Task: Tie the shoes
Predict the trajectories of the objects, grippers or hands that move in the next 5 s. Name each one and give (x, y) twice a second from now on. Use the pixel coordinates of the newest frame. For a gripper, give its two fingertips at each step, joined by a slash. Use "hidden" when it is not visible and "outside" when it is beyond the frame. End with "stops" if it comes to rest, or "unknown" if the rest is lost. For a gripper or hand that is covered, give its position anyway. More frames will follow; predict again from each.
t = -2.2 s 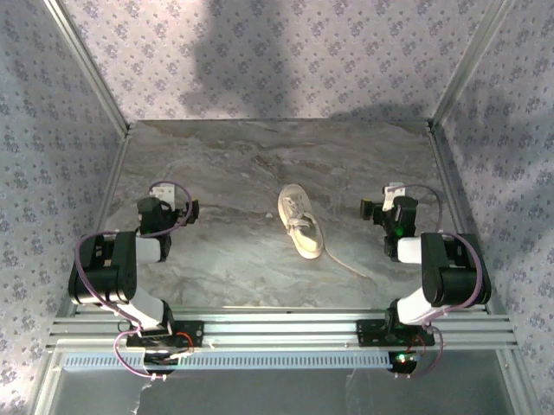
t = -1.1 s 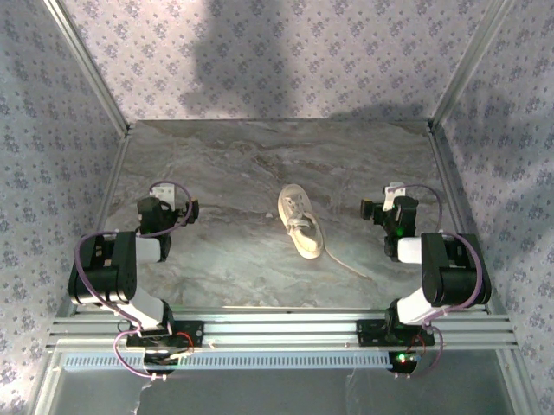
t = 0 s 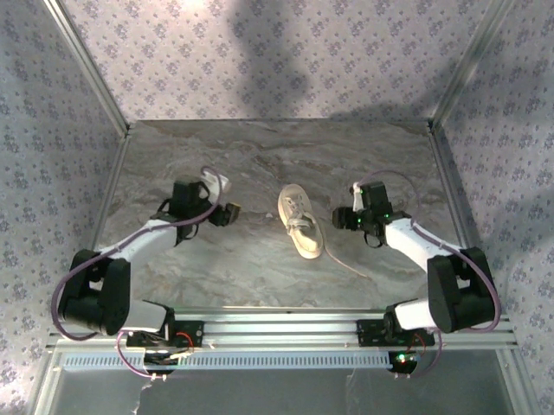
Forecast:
robot's left gripper: (217, 196)/(236, 206) (267, 218)/(276, 234) (282, 215)/(288, 231) (275, 222)/(275, 222) (243, 212)/(243, 212) (225, 212)/(225, 212) (223, 208)/(223, 208) (225, 198)/(225, 198) (246, 233)/(246, 233) (261, 228)/(275, 239) (289, 227)/(303, 240)
robot's right gripper: (336, 216)/(353, 217) (324, 231)/(336, 230) (318, 232)/(328, 231) (306, 234)/(315, 232) (305, 235)/(319, 233) (310, 248)/(328, 242) (315, 252)/(324, 249) (331, 236)/(331, 236) (312, 237)/(312, 237) (300, 227)/(300, 227) (294, 221)/(294, 221)

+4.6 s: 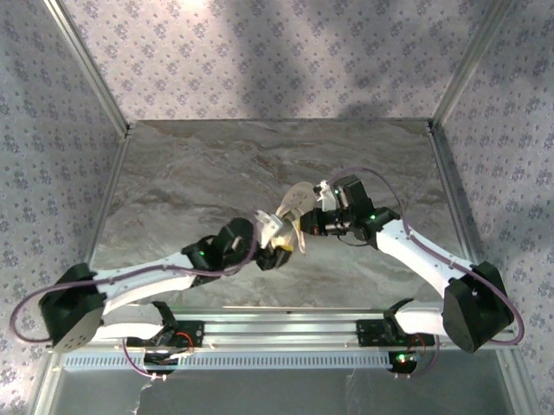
robot's left gripper: (277, 233)/(290, 247) (292, 228)/(299, 234) (268, 220)/(268, 220) (268, 239)/(268, 239) (274, 241)/(274, 241) (259, 233)/(261, 242) (241, 219)/(251, 231) (221, 220)/(236, 228) (214, 223)/(230, 229) (223, 223)/(238, 230) (237, 221)/(250, 230)
robot's right gripper: (298, 225)/(298, 225) (294, 220)/(294, 220) (312, 203)/(324, 208) (307, 203)/(312, 205) (298, 191)/(303, 192) (303, 207)/(308, 207) (282, 247)/(287, 245) (260, 266)/(267, 257) (262, 264)/(263, 263) (280, 235)/(280, 235) (299, 225)/(299, 225)

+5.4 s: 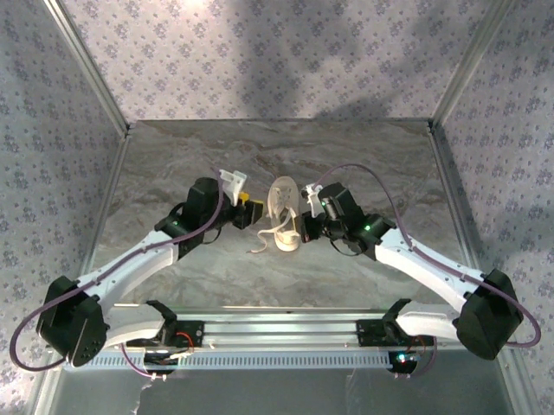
robot's left gripper: (249, 198)/(262, 205) (264, 193)/(273, 193) (276, 191)/(282, 191) (281, 193)/(281, 193) (265, 198)/(265, 198) (269, 220)/(269, 220) (271, 216)/(271, 216) (279, 217)/(279, 217) (279, 218)/(279, 218) (287, 218)/(287, 218) (287, 215)/(287, 215)
robot's right gripper: (295, 222)/(295, 222) (282, 209)/(282, 209) (279, 205)/(279, 205) (278, 206)/(281, 205) (301, 207)/(306, 207) (296, 220)/(299, 220) (293, 219)/(294, 219) (297, 216)/(299, 216) stops

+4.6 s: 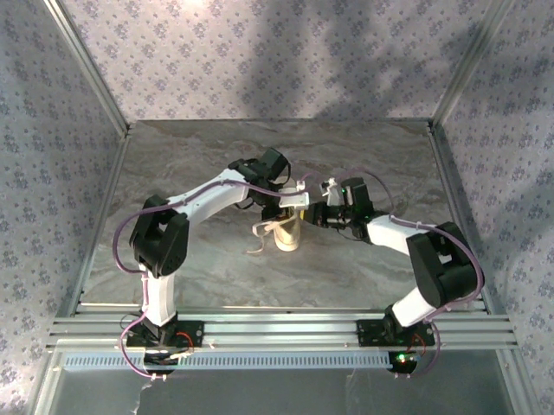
robot's left gripper: (287, 217)/(287, 217) (286, 216)/(286, 216) (287, 217)/(287, 217) (290, 218)/(290, 218) (286, 216)/(286, 216) (292, 214)/(292, 214) (294, 215)/(294, 215) (295, 214)/(295, 214) (295, 214)/(295, 214) (295, 214)/(295, 214) (287, 203)/(290, 210)
robot's right gripper: (300, 214)/(302, 214) (298, 213)/(299, 214) (297, 213)/(299, 213) (297, 213)/(298, 213) (299, 210)/(300, 210) (298, 209)/(299, 210) (307, 203)/(313, 206) (302, 211)/(306, 213) (299, 208)/(303, 209) (299, 209)/(299, 209) (306, 206)/(306, 206)

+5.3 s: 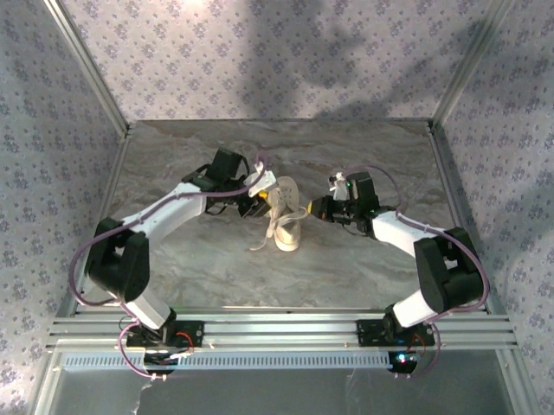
robot's left gripper: (266, 198)/(271, 207) (266, 230)/(271, 242) (264, 235)/(269, 242) (262, 236)/(262, 236) (256, 224)/(256, 224) (237, 218)/(237, 218) (215, 197)/(215, 197) (205, 220)/(206, 220) (201, 227)/(201, 227) (199, 229)/(199, 229) (198, 231)/(198, 231)
robot's right gripper: (309, 208)/(309, 208) (309, 207)/(309, 207) (312, 206)/(312, 206) (324, 199)/(324, 199) (345, 186)/(345, 186) (359, 185)/(359, 185) (379, 178)/(379, 178) (395, 195)/(395, 195) (400, 198)/(400, 198) stops

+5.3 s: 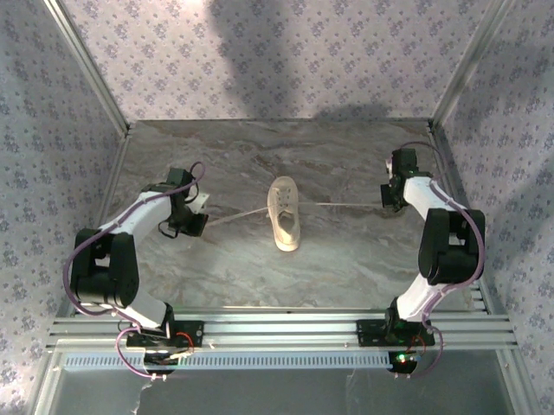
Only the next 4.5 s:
robot's left gripper: (198, 232)/(198, 232) (200, 239)/(207, 242) (217, 215)/(228, 222) (247, 218)/(255, 226) (255, 203)/(255, 203) (263, 199)/(263, 199) (255, 197)/(255, 197) (257, 200)/(257, 200) (257, 200)/(257, 200) (251, 187)/(259, 196)
robot's right gripper: (397, 199)/(397, 199) (369, 204)/(382, 202) (333, 203)/(346, 197) (314, 210)/(326, 204) (313, 209)/(325, 204) (303, 227)/(309, 224) (289, 232)/(295, 228) (275, 206)/(284, 198) (266, 192)/(266, 192) (274, 187)/(274, 187)

